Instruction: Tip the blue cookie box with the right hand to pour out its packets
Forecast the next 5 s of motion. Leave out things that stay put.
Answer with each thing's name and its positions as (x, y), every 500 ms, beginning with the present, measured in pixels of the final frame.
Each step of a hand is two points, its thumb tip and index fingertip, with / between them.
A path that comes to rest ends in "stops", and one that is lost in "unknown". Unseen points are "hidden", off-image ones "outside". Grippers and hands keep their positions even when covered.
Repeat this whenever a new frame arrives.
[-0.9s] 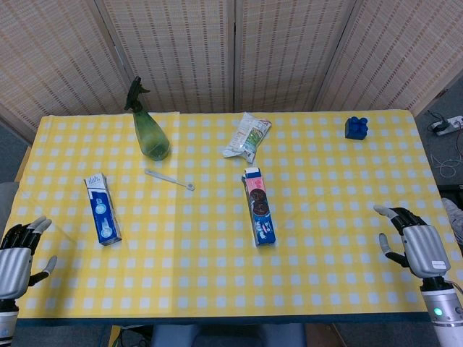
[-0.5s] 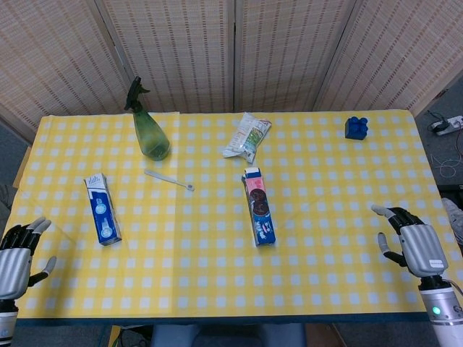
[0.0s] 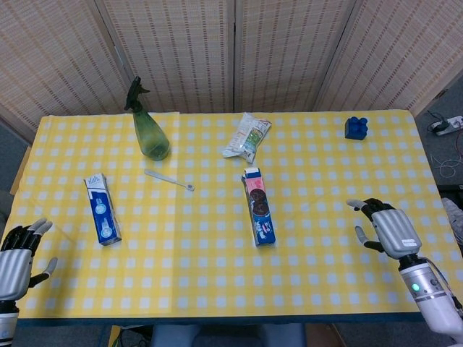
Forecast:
blue cookie box: (259, 207) (259, 207) (258, 208) (249, 211) (231, 222) (232, 221) (234, 219) (239, 213) (242, 209) stops
right robot hand: (357, 227)/(347, 202) (314, 205)/(297, 189) (286, 200)/(271, 187) (262, 201)/(248, 189) (239, 215)/(223, 203) (232, 235)/(214, 220) (230, 263)/(208, 252) (246, 253)/(224, 238) (265, 234)/(244, 207) (276, 223)/(255, 188) (274, 223)/(258, 191)

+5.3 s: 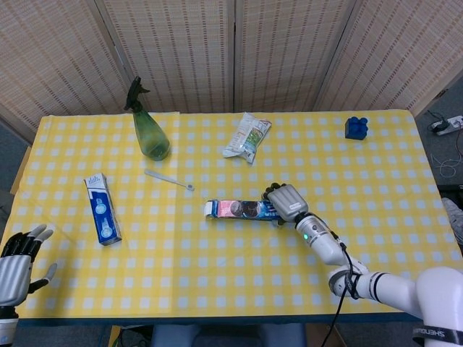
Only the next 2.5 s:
blue cookie box: (245, 210) (242, 205) (258, 190) (256, 193) (244, 211) (255, 215)
right robot hand: (273, 222)/(262, 197) (271, 213)/(255, 189) (276, 205)/(262, 180) (273, 209)/(260, 183) (261, 222)/(252, 198) (270, 226)/(257, 180)

